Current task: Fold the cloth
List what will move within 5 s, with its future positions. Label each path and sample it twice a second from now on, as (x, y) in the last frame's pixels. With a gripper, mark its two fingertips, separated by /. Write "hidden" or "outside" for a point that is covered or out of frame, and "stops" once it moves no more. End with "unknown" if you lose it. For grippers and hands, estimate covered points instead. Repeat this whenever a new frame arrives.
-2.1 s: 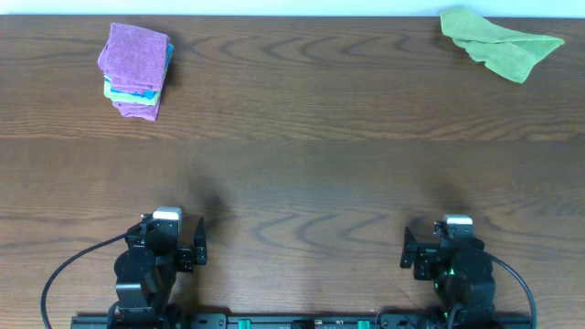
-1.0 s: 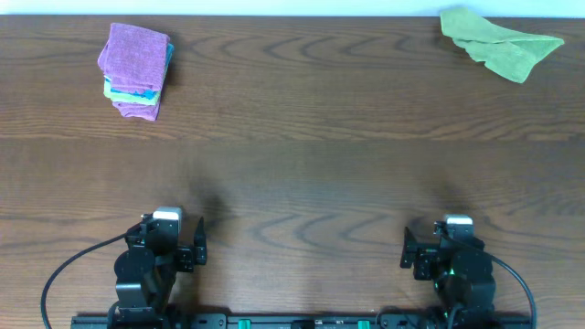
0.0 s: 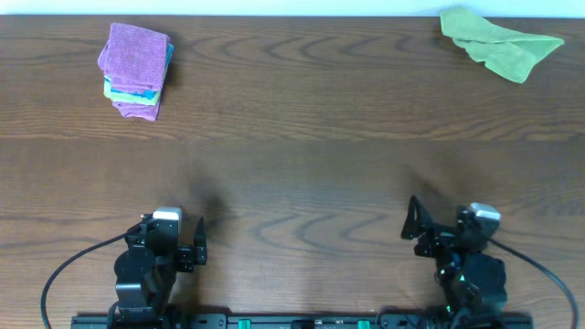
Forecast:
robot's right gripper: (415, 197)/(457, 206) (450, 150)/(485, 172) (473, 70)/(507, 96) (506, 36)/(536, 65) (521, 49)/(541, 81) (534, 44)/(552, 69) (518, 63)/(535, 83) (523, 72)/(523, 72) (517, 79)/(517, 79) (483, 87)/(483, 87) (477, 51)/(506, 64)

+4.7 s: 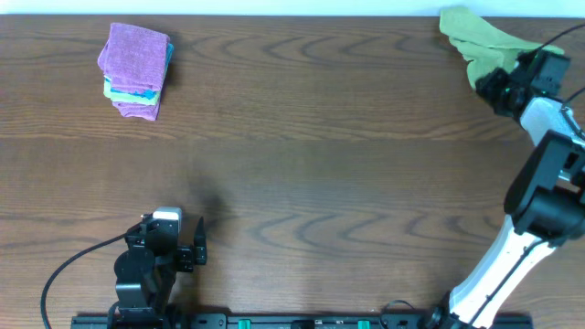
green cloth: (495, 50) (492, 52) (492, 53) (372, 69) (383, 94) (391, 113) (391, 113) (388, 113) (354, 124) (313, 138) (265, 155)
robot's right gripper: (477, 78)/(484, 84) (482, 58)/(513, 70) (478, 79)/(478, 79) (354, 23)/(354, 23) (407, 61)/(441, 73) (357, 115)/(392, 111) (364, 155)/(389, 152) (360, 149)/(373, 148) (348, 145)/(348, 145) (254, 120)/(254, 120) (276, 112)/(276, 112)

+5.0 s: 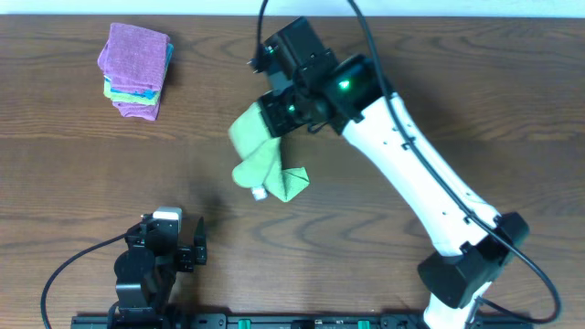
green cloth: (265, 155) (386, 114) (336, 148) (319, 155) (305, 160) (304, 157) (304, 155) (311, 148) (324, 140) (329, 136) (329, 136)
robot's right gripper: (276, 112)/(276, 112) (411, 59)/(411, 59) (268, 129)/(303, 106) (332, 138)/(333, 138) (354, 152)/(354, 152) (366, 146)/(366, 146) (364, 148)/(364, 148) (375, 109)/(375, 109) (384, 108)/(384, 108) (347, 111)/(347, 111) (288, 160)/(295, 158)

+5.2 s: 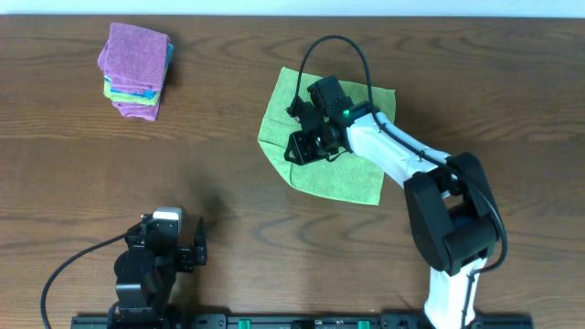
green cloth: (329, 136) (329, 136) (328, 136) (327, 137) (305, 157) stops
robot's left gripper: (155, 216)/(201, 220) (155, 216)/(201, 220) (155, 216)/(201, 220) (155, 216)/(201, 220) (155, 216)/(201, 220) (155, 216)/(201, 220) (154, 216)/(200, 220) (186, 218)/(224, 223) (207, 225)/(234, 221) (224, 220)/(244, 223) (221, 208)/(249, 203)
robot's right gripper: (285, 157)/(293, 155) (288, 159)/(297, 157) (281, 158)/(288, 156) (271, 159)/(271, 159) (243, 203)/(244, 203) (245, 194)/(266, 187) (292, 205)/(314, 192) (355, 229)/(380, 214) (341, 253)/(383, 237) (349, 234)/(393, 226) (378, 209)/(422, 213)

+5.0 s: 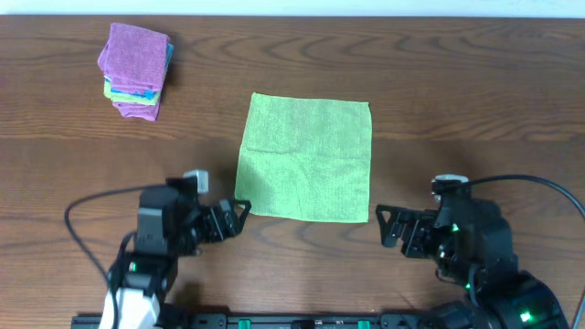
green cloth: (305, 157) (305, 157) (305, 157) (305, 157) (305, 157) (305, 157) (306, 158) (308, 158) (311, 155) (314, 153) (316, 149)
robot's left gripper: (221, 208)/(249, 203) (231, 207)/(265, 205) (227, 209)/(259, 202) (240, 208)/(258, 199) (243, 211)/(257, 203) (242, 202)/(242, 202) (244, 203)/(244, 203) (245, 203)/(246, 203) (245, 203)/(246, 203) (247, 201)/(248, 201) (251, 176)/(251, 176)
robot's right gripper: (378, 209)/(422, 213) (399, 189)/(437, 198) (388, 190)/(421, 197) (387, 195)/(420, 202) (386, 197)/(420, 203) (386, 199)/(420, 203) (369, 218)/(391, 227) (354, 217)/(375, 222) (356, 210)/(367, 214) (367, 218)/(367, 218) (377, 191)/(377, 191)

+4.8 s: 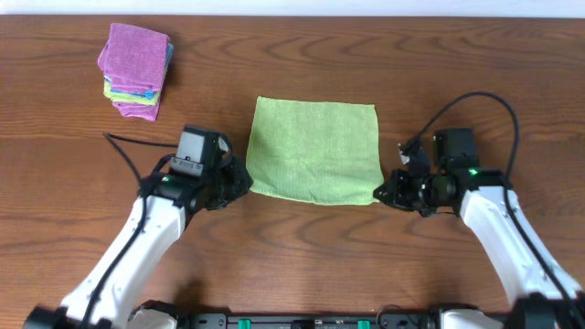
green cloth: (315, 152) (318, 146) (317, 141) (317, 129) (317, 128) (316, 130) (316, 130) (316, 133) (316, 137) stops
robot's left gripper: (250, 181)/(250, 181) (247, 163)/(247, 163) (253, 129)/(253, 129) (257, 93)/(257, 93) (252, 118)/(253, 118) (250, 115)/(255, 114) (260, 106)/(261, 106) (262, 128)/(263, 128) (259, 137)/(260, 137) stops
robot's right gripper: (375, 195)/(375, 195) (379, 180)/(379, 180) (376, 150)/(376, 150) (373, 109)/(373, 109) (372, 134)/(372, 134) (372, 126)/(372, 126) (370, 120)/(370, 120) (370, 134)/(370, 134) (368, 137)/(368, 137) (382, 99)/(419, 107) (368, 127)/(393, 140)

